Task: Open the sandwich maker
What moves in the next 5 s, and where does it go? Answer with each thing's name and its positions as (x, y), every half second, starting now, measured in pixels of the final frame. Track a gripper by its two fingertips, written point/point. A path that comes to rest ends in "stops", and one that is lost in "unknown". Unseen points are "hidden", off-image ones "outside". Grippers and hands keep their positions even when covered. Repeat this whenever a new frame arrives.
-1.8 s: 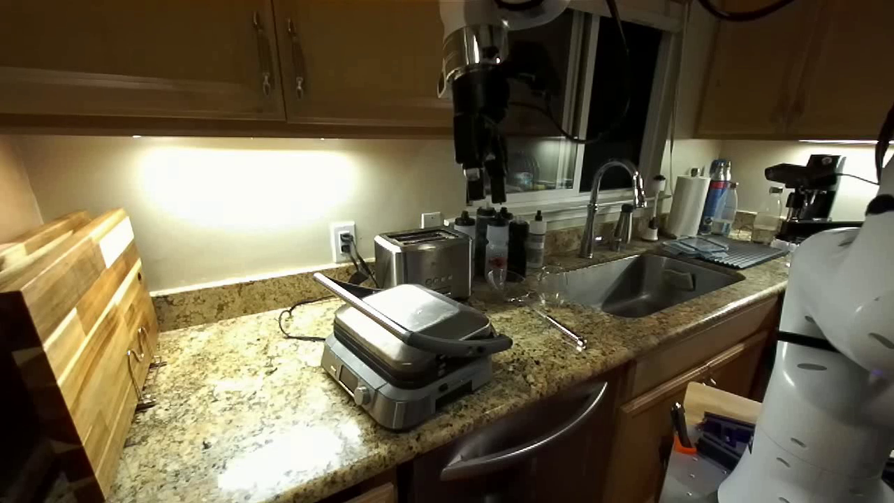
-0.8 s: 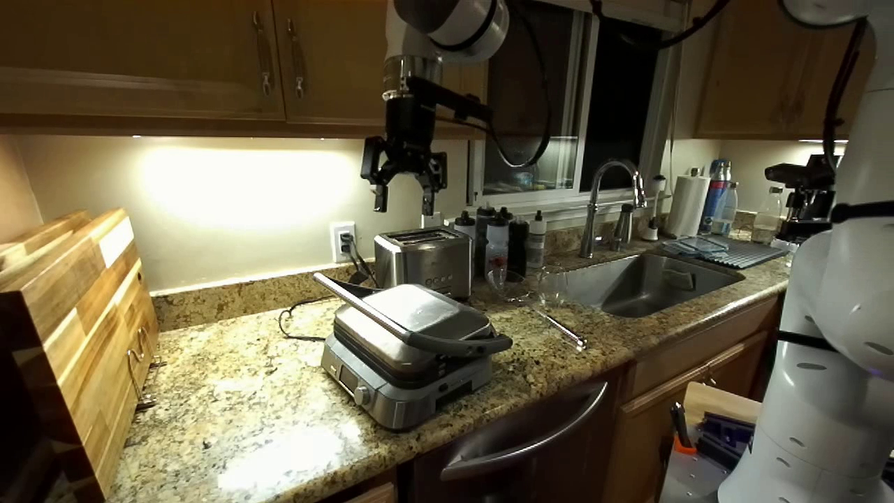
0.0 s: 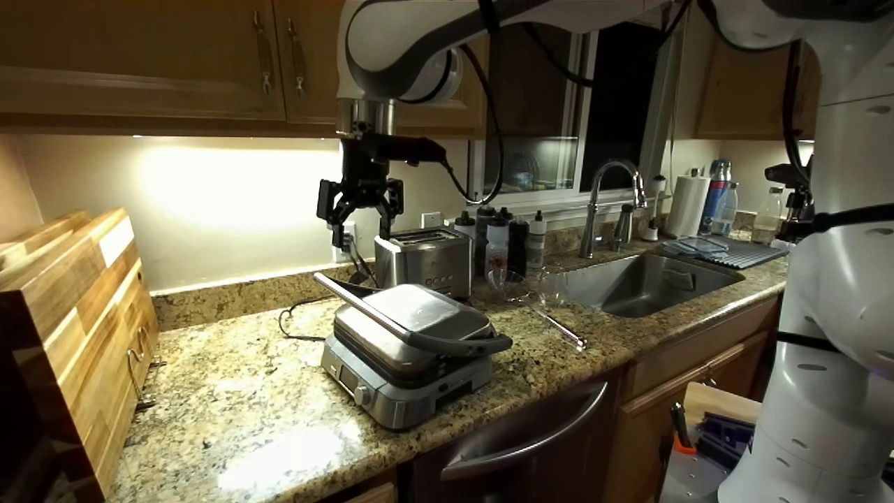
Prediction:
silver sandwich maker: (409, 355) (409, 355) (409, 355) (409, 355) (409, 355) (409, 355) (409, 354) (412, 345) (416, 336) (420, 328) (425, 324)
gripper: (383, 238)/(341, 244) (378, 257)/(336, 267) (375, 269)/(333, 279) (371, 295)/(329, 307) (360, 307)/(337, 314) (358, 308)/(347, 311) (359, 306)/(348, 309) (368, 282)/(358, 285) (400, 237)/(391, 239) (426, 219)/(416, 221) (442, 214)/(433, 215)

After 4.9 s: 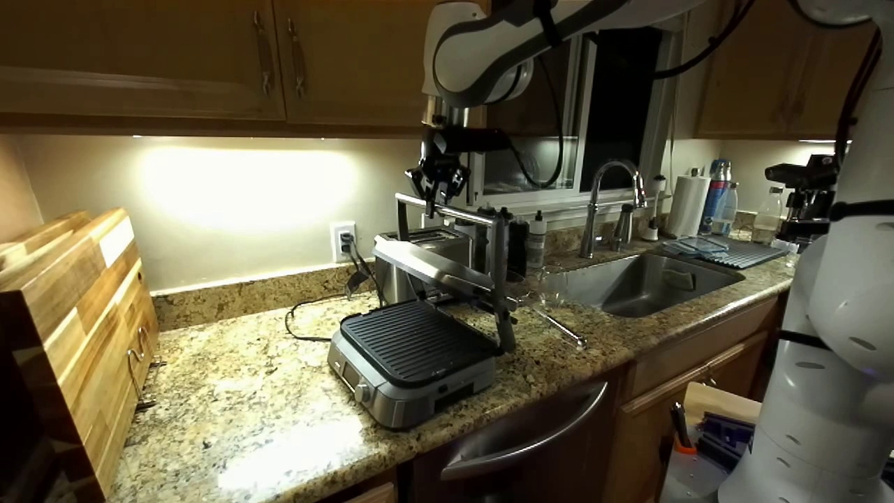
gripper: (441, 214)/(432, 216) (443, 214)/(434, 215) (442, 214)/(433, 216) (445, 213)/(436, 214) (471, 208)/(462, 209) (494, 212)/(486, 214) (505, 217)/(497, 220) (513, 223)/(505, 225) (520, 229)/(512, 232) (520, 229)/(512, 232) (520, 227)/(500, 232)

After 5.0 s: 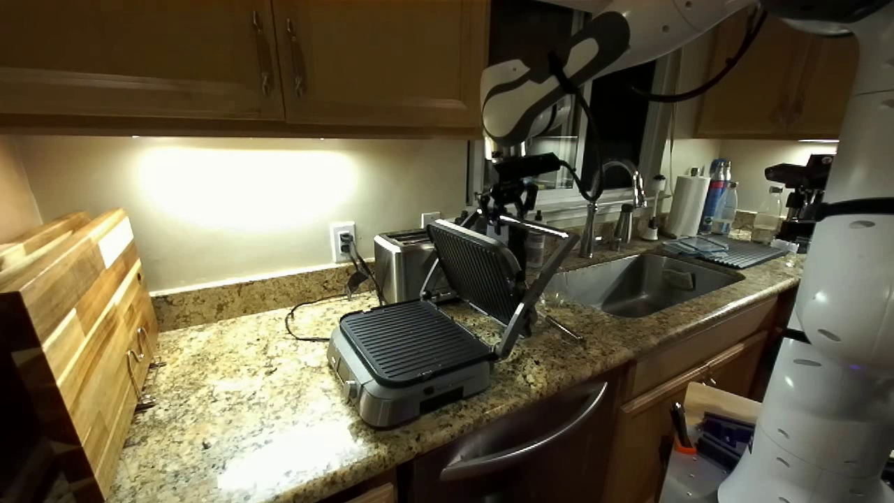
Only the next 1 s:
gripper: (520, 227)/(500, 232) (519, 209)/(485, 218) (510, 185)/(475, 192)

